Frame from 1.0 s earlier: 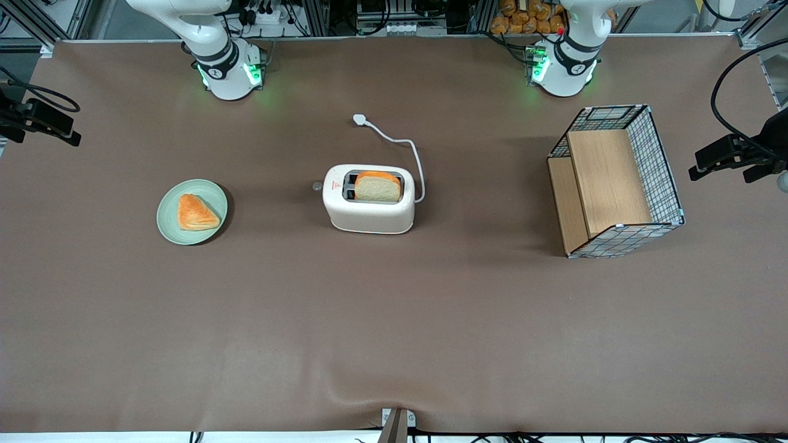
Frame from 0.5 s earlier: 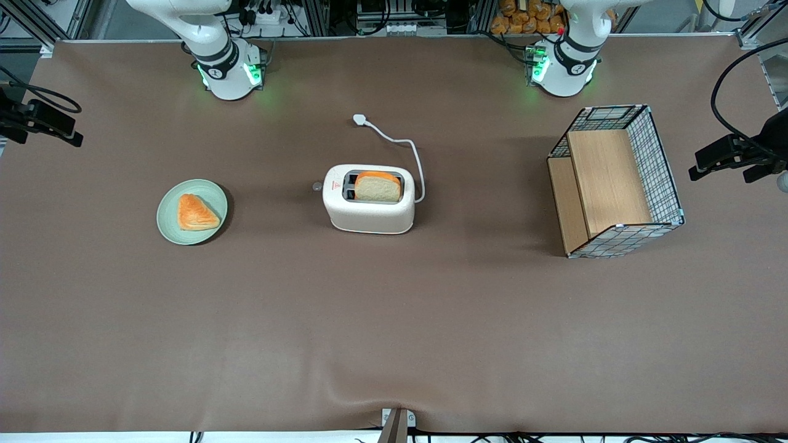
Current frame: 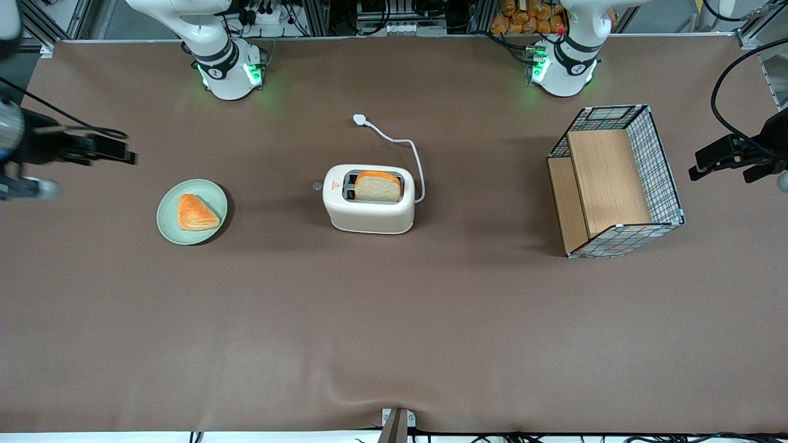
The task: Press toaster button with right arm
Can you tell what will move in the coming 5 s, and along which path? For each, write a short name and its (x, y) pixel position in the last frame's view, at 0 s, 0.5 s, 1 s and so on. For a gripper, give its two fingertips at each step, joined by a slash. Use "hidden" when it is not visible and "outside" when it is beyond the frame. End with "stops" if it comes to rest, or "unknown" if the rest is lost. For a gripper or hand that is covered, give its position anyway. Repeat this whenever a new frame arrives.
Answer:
gripper: (95, 161)/(136, 159) (191, 177)/(225, 173) (259, 183)/(289, 179) (283, 179)/(300, 176) (299, 177)/(299, 177) (313, 184)/(313, 184) (318, 184)/(319, 184) (321, 185)/(322, 185) (322, 187)/(323, 187) stops

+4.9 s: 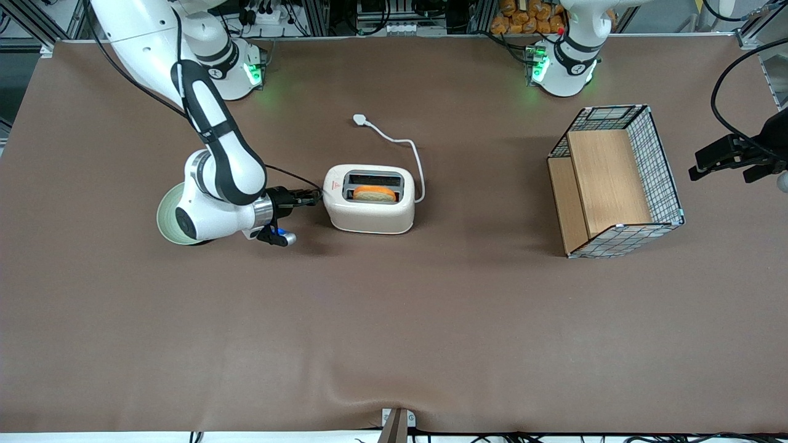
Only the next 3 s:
gripper: (324, 192)/(324, 192) (302, 203)/(303, 203) (244, 216)/(263, 216) (163, 212)/(198, 208) (96, 192)/(137, 187) (56, 171)/(103, 167) (56, 159)/(103, 159)

